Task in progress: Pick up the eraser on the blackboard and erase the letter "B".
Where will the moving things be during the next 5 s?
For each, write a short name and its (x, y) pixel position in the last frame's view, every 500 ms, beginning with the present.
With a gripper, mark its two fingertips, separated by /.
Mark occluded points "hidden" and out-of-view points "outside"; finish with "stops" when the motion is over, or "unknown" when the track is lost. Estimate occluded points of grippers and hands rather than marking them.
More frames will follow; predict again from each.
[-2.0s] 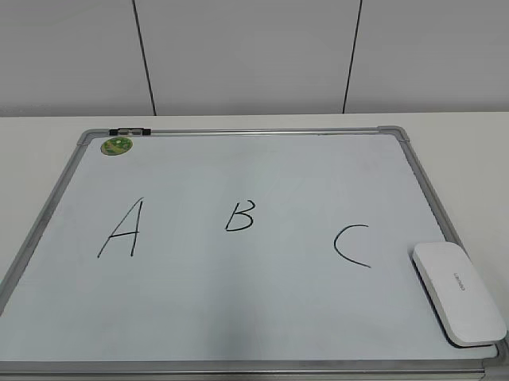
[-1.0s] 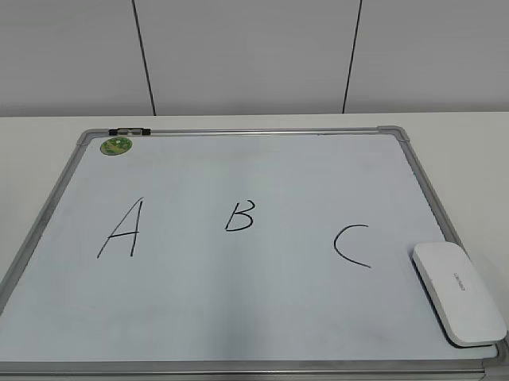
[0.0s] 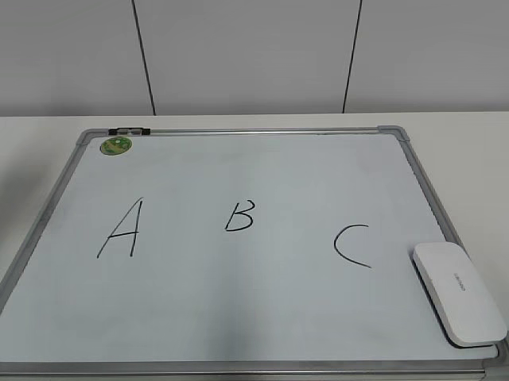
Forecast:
left gripper: outside outside outside (16, 223)/(39, 224) (24, 227)/(41, 229) (33, 227)/(40, 229) stops
right gripper: outside outside outside outside outside outside outside outside (480, 298)/(507, 294) (461, 304)/(507, 299) (444, 287)/(506, 283)

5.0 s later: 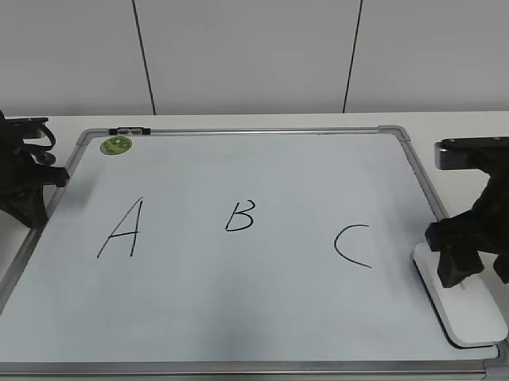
white eraser: (458, 293) (458, 293) (458, 293) (458, 293) (458, 293) (458, 293) (457, 291) (421, 267) (369, 234) (318, 202) (296, 195)
right gripper: (445, 287)/(506, 283) (433, 294)/(502, 288) (429, 290)/(495, 287) (428, 292)/(491, 289) (427, 297)/(491, 293) (429, 298)/(490, 292) (428, 295)/(488, 290) (393, 271)/(450, 265) (343, 237)/(396, 229) (294, 204)/(341, 192) (274, 196)/(319, 187)

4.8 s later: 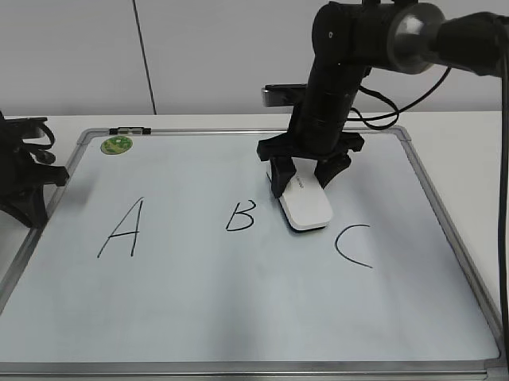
white eraser: (299, 195) (290, 194) (277, 202) (260, 209) (220, 229) (195, 241) (201, 235) (232, 215) (283, 196) (349, 181) (408, 170)
right gripper: (277, 197)/(322, 187) (268, 195)/(312, 187) (254, 206)/(298, 193) (236, 215)/(280, 198) (195, 235)/(242, 218) (168, 247)/(218, 230) (175, 240)/(225, 227) (209, 218)/(256, 211) (260, 201)/(305, 190) (324, 185)/(373, 177) (383, 172)/(434, 167)

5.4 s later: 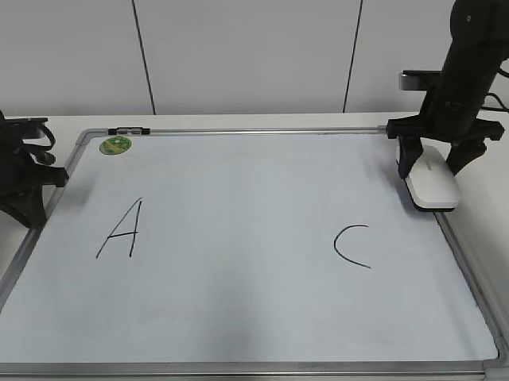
white eraser: (428, 176) (418, 191) stops
left gripper: (31, 228)/(38, 229) (31, 228)/(38, 229) (31, 228)/(38, 229) (29, 225)/(39, 226) (28, 213)/(41, 212) (35, 180)/(41, 179) outside outside outside outside outside
right gripper: (402, 178)/(453, 175) (394, 193)/(443, 190) (394, 193)/(443, 190) (394, 190)/(443, 189) (396, 172)/(448, 174) (411, 121)/(465, 123) (446, 128)/(489, 130) (476, 140)/(507, 143) outside outside outside

